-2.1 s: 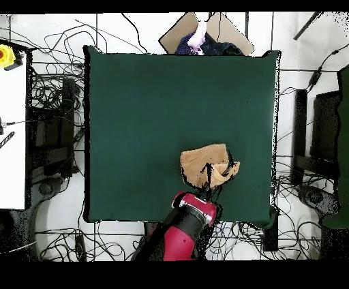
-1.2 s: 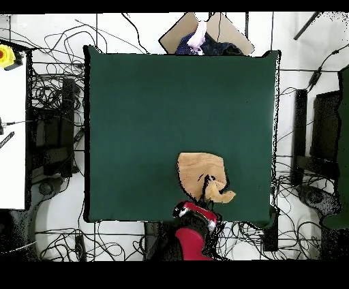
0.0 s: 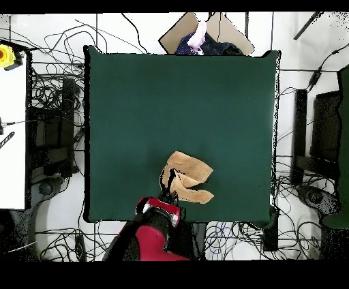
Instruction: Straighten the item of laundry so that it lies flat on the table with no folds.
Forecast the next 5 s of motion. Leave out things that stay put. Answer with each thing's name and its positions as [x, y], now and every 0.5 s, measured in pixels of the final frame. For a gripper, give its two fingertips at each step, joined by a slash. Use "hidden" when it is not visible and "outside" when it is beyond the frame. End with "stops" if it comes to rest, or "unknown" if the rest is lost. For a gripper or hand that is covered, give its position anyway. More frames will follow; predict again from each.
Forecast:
tan towel: [187, 177] [181, 177] [165, 179] [147, 181] [142, 181] [145, 179] [150, 179] [162, 177] [181, 166] [189, 161] [189, 161]
gripper: [171, 190]/[171, 190] [163, 189]/[163, 189] [146, 196]/[146, 196] [132, 195]/[132, 195] [132, 194]/[132, 194] [161, 181]/[161, 181] [169, 181]/[169, 181] [186, 172]/[186, 172] [212, 155]/[212, 155] [222, 150]/[222, 150] [221, 155]/[221, 155]

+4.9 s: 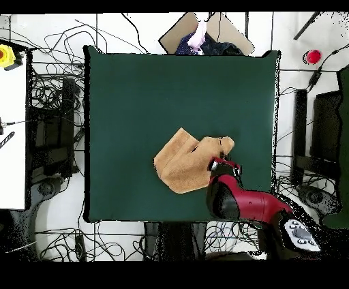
red cup: [313, 57] [268, 53] [259, 33] [252, 21] hidden hidden hidden hidden hidden hidden hidden
gripper: [224, 153]/[224, 153] [216, 156]/[216, 156] [208, 153]/[216, 154] [206, 151]/[215, 153] [207, 152]/[217, 153] [200, 153]/[210, 155] [186, 156]/[196, 157] [180, 156]/[190, 157] [180, 151]/[190, 152] [177, 145]/[187, 146] [172, 141]/[182, 141]

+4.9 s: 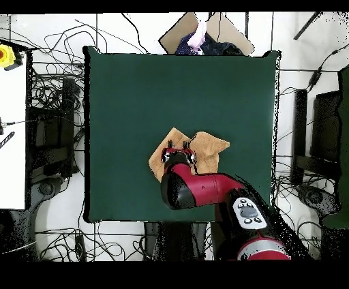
gripper: [172, 141]/[183, 142] [167, 141]/[177, 141] [164, 141]/[173, 140] [161, 136]/[171, 136] [165, 132]/[174, 132] [172, 132]/[182, 132] [180, 136]/[189, 136] [183, 141]/[192, 142] [184, 144]/[193, 145] [183, 144]/[192, 145] [181, 146]/[181, 146]

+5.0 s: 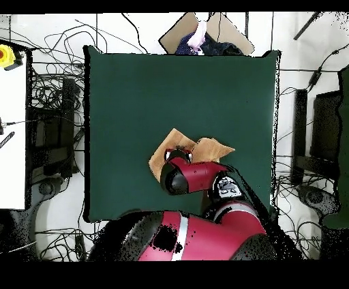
gripper: [180, 147]/[180, 147] [178, 152]/[178, 152] [175, 153]/[184, 153] [175, 152]/[184, 152] [175, 152]/[184, 152] [176, 152]/[185, 152] [177, 152]/[182, 152] [180, 152]/[180, 152] stops

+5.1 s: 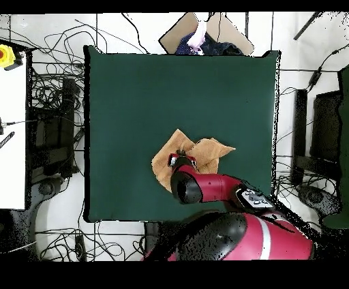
tan towel: [188, 161] [188, 161] [187, 161] [186, 160] [178, 155] [168, 150] [159, 150] [158, 150] [156, 151] [154, 157] [152, 164]
gripper: [179, 151]/[179, 151] [179, 151]/[179, 151] [178, 151]/[178, 151] [176, 150]/[176, 150] [159, 144]/[159, 144] [134, 143]/[134, 143] [127, 144]/[127, 144] [124, 144]/[125, 144] [123, 145]/[125, 145] [119, 161]/[122, 161] [112, 173]/[121, 174]

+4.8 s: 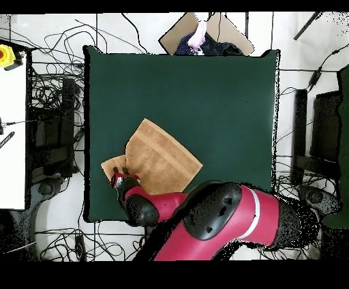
gripper: [115, 169]/[121, 169] [111, 177]/[120, 178] [113, 181]/[121, 181] [119, 186]/[128, 187] [133, 192]/[142, 194] [139, 216]/[147, 220] [138, 222]/[145, 228] [138, 217]/[146, 223] [138, 211]/[146, 217] [134, 204]/[141, 209] [131, 197]/[138, 202]

